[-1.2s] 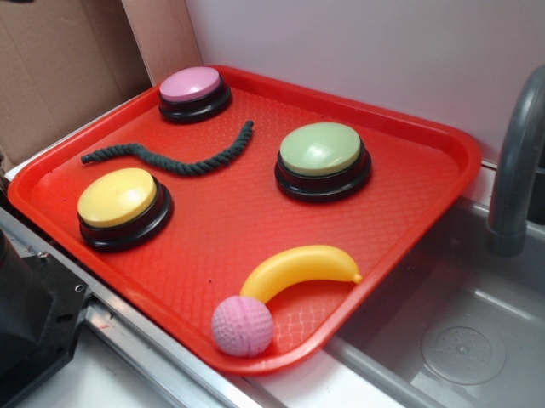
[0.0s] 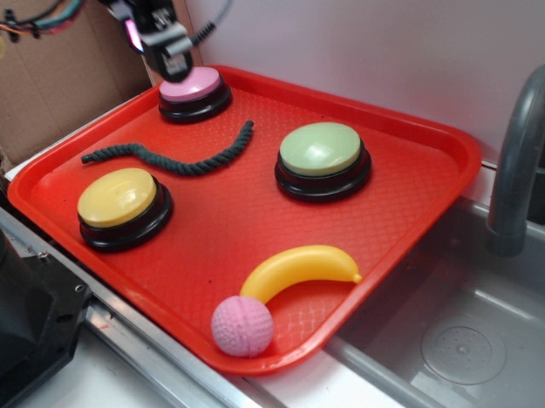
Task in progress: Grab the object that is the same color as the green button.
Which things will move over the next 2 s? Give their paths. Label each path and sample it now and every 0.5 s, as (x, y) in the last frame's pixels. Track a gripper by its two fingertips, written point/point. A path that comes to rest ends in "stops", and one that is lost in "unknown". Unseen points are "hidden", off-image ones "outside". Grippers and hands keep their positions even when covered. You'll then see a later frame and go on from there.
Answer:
robot's right gripper: (148, 55)/(176, 76) (196, 114)/(214, 145) (196, 161)/(212, 193) (199, 161)/(211, 187) (204, 167)/(210, 179)

